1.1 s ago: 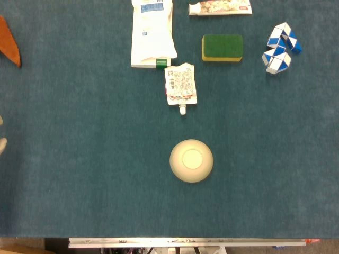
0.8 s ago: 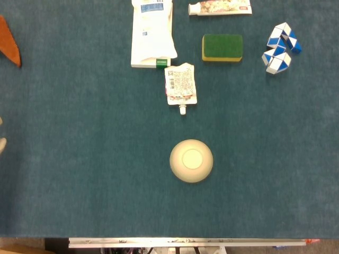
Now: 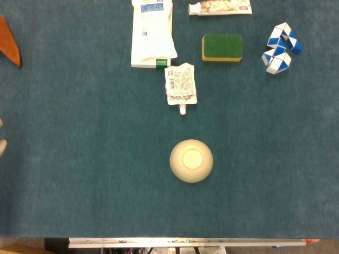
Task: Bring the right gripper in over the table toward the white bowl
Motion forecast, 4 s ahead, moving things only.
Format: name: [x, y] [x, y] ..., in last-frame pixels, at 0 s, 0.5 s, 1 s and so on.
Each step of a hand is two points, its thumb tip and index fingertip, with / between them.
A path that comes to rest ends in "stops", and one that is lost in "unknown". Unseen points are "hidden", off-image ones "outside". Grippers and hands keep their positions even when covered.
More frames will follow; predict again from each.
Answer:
right robot hand: outside outside outside outside outside [338, 138]/[338, 93] [335, 140]/[338, 93] [323, 151]/[331, 97] [306, 156]/[289, 128]

